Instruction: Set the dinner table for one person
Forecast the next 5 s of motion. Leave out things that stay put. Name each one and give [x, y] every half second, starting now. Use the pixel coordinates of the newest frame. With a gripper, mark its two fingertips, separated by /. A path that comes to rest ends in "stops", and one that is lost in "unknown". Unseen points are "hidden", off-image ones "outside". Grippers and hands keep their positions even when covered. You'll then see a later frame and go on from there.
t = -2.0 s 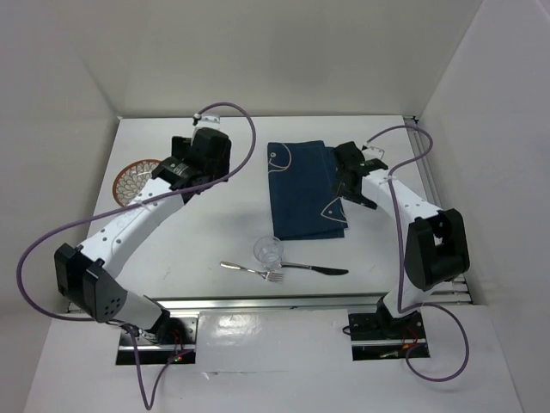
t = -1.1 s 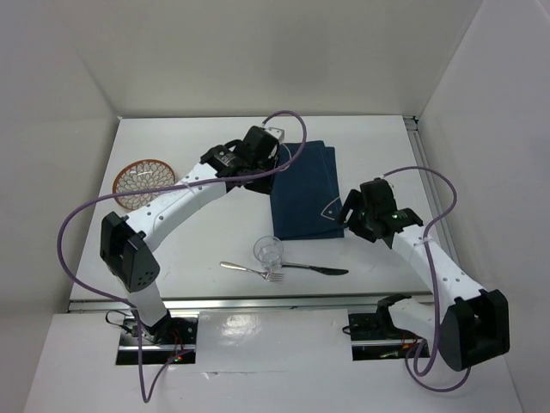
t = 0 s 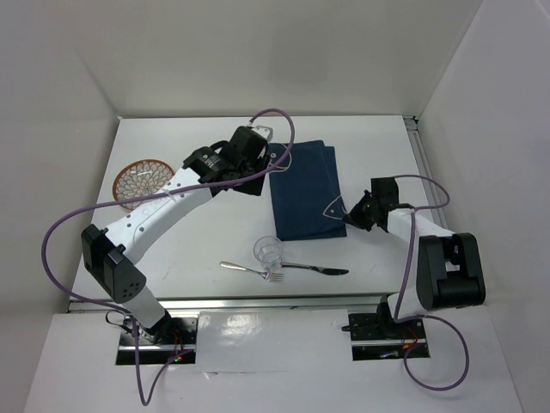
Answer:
dark blue cloth placemat: [307, 190] [316, 183] [275, 186] [273, 192] [272, 193] [274, 190] [271, 180] [267, 149] [274, 180] [276, 198] [276, 199]
robot's left gripper: [251, 185]/[261, 188] [190, 168]/[201, 166] [157, 189]/[168, 182] [199, 234]/[215, 224] [203, 252]/[217, 239] [212, 238]/[212, 238] [205, 225]/[205, 225] [199, 148]/[199, 148] [199, 199]/[200, 198] [196, 188]/[196, 188] [219, 218]/[219, 218]
robot's right gripper: [346, 219]/[346, 219] [305, 148]/[305, 148] [212, 201]/[230, 195] [305, 164]/[323, 169] [340, 228]/[352, 240] [336, 225]/[345, 238] [341, 224]/[342, 225] [343, 146]/[343, 146] [341, 214]/[341, 215] [341, 195]/[356, 208] [340, 217]/[341, 217]

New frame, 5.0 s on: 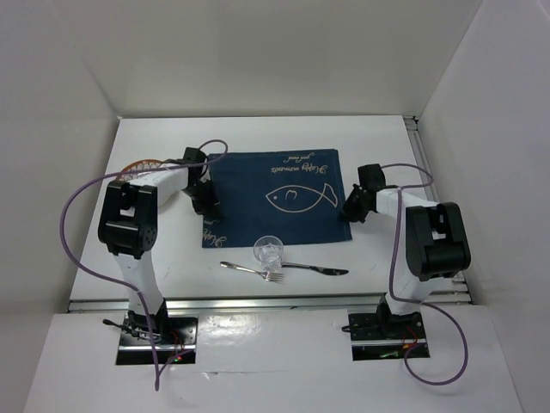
dark blue cloth placemat: [276, 199] [268, 194] [262, 194] stops
patterned plate with brown rim: [144, 184] [144, 184] [144, 184] [144, 184] [144, 184] [145, 183] [156, 172] [182, 158] [261, 176] [266, 187] [266, 187]
robot's left gripper: [219, 218]/[219, 218] [212, 210]/[212, 210] [205, 211]/[205, 211] [178, 177]/[194, 169] [129, 211]/[145, 193] [137, 220]/[148, 203] [142, 193]/[142, 193] [166, 173]/[166, 173] [236, 185]/[236, 185] [242, 195]/[242, 195] [234, 199]/[248, 192]
robot's right gripper: [340, 217]/[341, 217] [327, 213]/[328, 214] [326, 213]/[327, 214] [315, 189]/[332, 197] [315, 187]/[336, 195] [315, 199]/[338, 206] [316, 200]/[338, 206] [315, 201]/[337, 208] [321, 205]/[344, 212] [324, 211]/[347, 218] [314, 218]/[336, 222]

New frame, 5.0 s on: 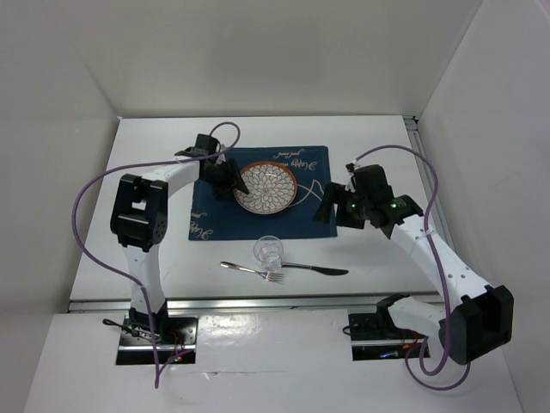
clear drinking glass: [269, 253] [269, 253] [269, 252] [277, 160] [312, 151] stops
robot's left gripper: [234, 199]/[248, 192] [214, 174]/[233, 166] [192, 161]/[211, 154] [198, 185]/[216, 179] [199, 203]/[216, 198] [207, 218]/[226, 216] [214, 234]/[238, 236] [224, 262]/[244, 264] [229, 274]/[253, 286] [230, 263]/[254, 275] [237, 258]/[258, 270]
robot's right gripper: [314, 218]/[336, 222] [273, 251]/[295, 245] [280, 247]/[284, 247] [287, 162]/[288, 162] [327, 149]/[328, 150] [329, 150]/[330, 150] [318, 141]/[340, 148] [333, 165]/[359, 173] [336, 184]/[362, 192] [337, 187]/[363, 194] [337, 188]/[364, 196]

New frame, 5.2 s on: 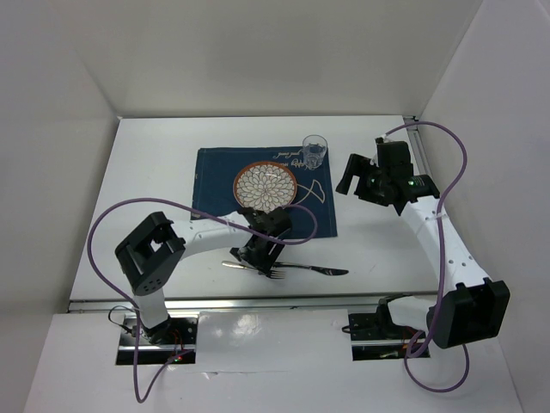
silver fork: [253, 269] [256, 269] [251, 270] [247, 271] [247, 271] [248, 270] [248, 270] [246, 273] [235, 235] [222, 195] [220, 195]
robot's left gripper: [241, 260]/[260, 272] [248, 262]/[263, 272] [242, 264]/[255, 273] [236, 261]/[253, 272] [232, 263]/[252, 278] [233, 261]/[252, 276] [244, 262]/[256, 270] [250, 266]/[251, 267] [255, 248]/[256, 249] [220, 178]/[221, 178] [219, 190]/[220, 190]

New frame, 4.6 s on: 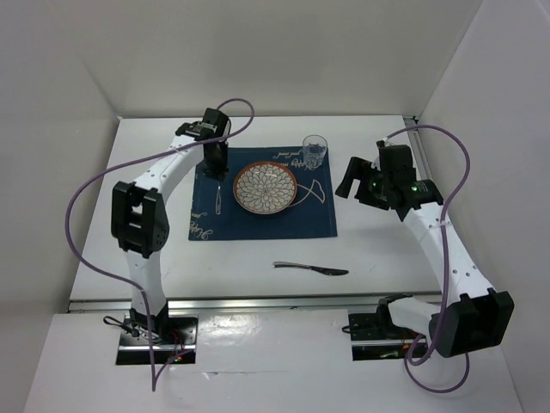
silver table knife: [311, 268] [311, 268] [311, 268] [311, 268] [311, 268] [311, 268] [312, 269] [311, 265] [310, 263] [315, 262] [328, 252]
robot's left gripper: [219, 179]/[221, 179] [222, 187]/[223, 187] [212, 190]/[229, 190] [201, 154]/[221, 153] [205, 183]/[225, 183] stops
robot's right gripper: [337, 191]/[363, 199] [340, 198]/[367, 206] [340, 199]/[366, 207] [291, 260]/[316, 260] [288, 271]/[306, 282] [292, 260]/[306, 276] [296, 260]/[305, 271] [301, 265]/[306, 270] [302, 261]/[313, 271] [308, 264]/[311, 268] [332, 256]/[336, 259]

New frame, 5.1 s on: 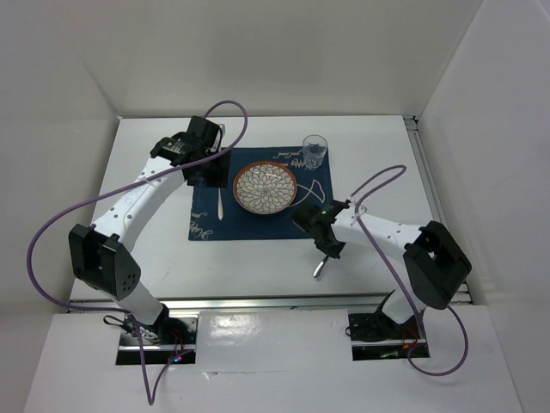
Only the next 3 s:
silver table knife: [332, 250] [319, 209] [315, 197] stops
robot's left gripper: [206, 185]/[226, 186] [206, 185]/[226, 186] [205, 185]/[225, 187] [204, 186]/[224, 187] [204, 186]/[224, 187] [201, 182]/[221, 184] [194, 180]/[222, 179]
robot's right gripper: [331, 249]/[335, 252] [318, 206]/[322, 206] [312, 195]/[316, 195] [315, 197]/[318, 197] [311, 195]/[319, 194] [304, 176]/[332, 178] [346, 178]/[376, 188]

